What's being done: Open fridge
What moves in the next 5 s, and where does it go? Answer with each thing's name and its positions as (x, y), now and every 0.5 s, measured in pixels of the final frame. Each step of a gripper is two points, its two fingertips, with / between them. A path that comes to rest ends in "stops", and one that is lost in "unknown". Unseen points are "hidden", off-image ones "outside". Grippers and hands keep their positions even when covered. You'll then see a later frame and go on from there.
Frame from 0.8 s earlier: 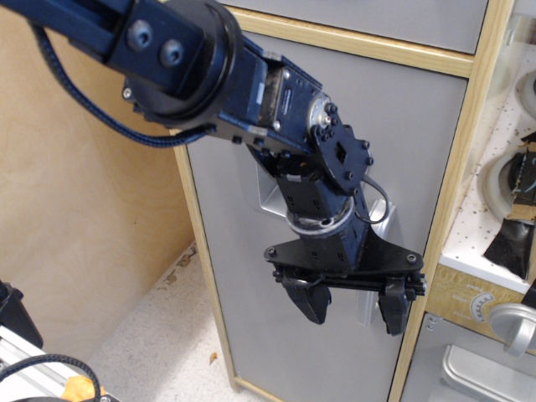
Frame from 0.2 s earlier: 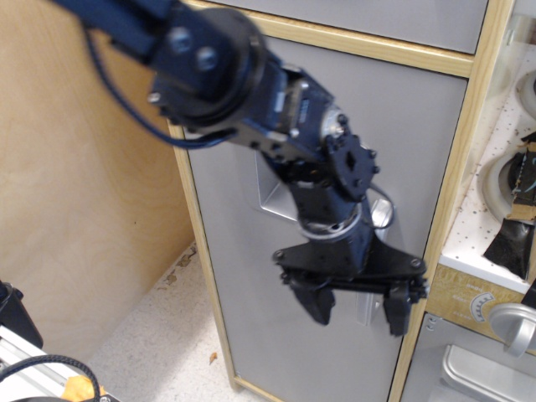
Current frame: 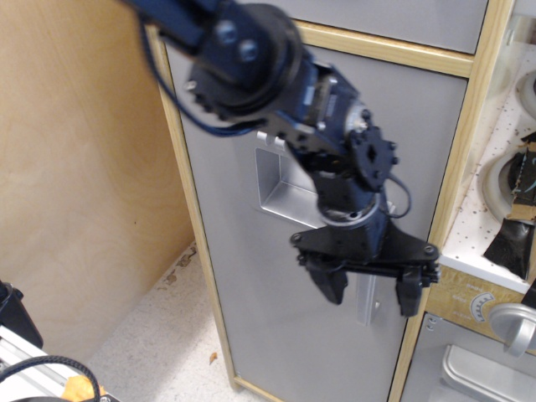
gray toy fridge door: (311, 216) (311, 216) (311, 216) (308, 220) (293, 229) (279, 237) (280, 237) (284, 235) (286, 234) (286, 234) (256, 243)
black robot gripper: (338, 303)/(409, 316) (337, 261)/(400, 277) (348, 254)/(389, 266) (348, 264)/(378, 273) (320, 335)/(376, 339) (307, 400)/(391, 400) (379, 383)/(454, 386) (463, 335)/(505, 347) (487, 281)/(534, 299) (414, 257)/(493, 275) (348, 257)/(426, 271)

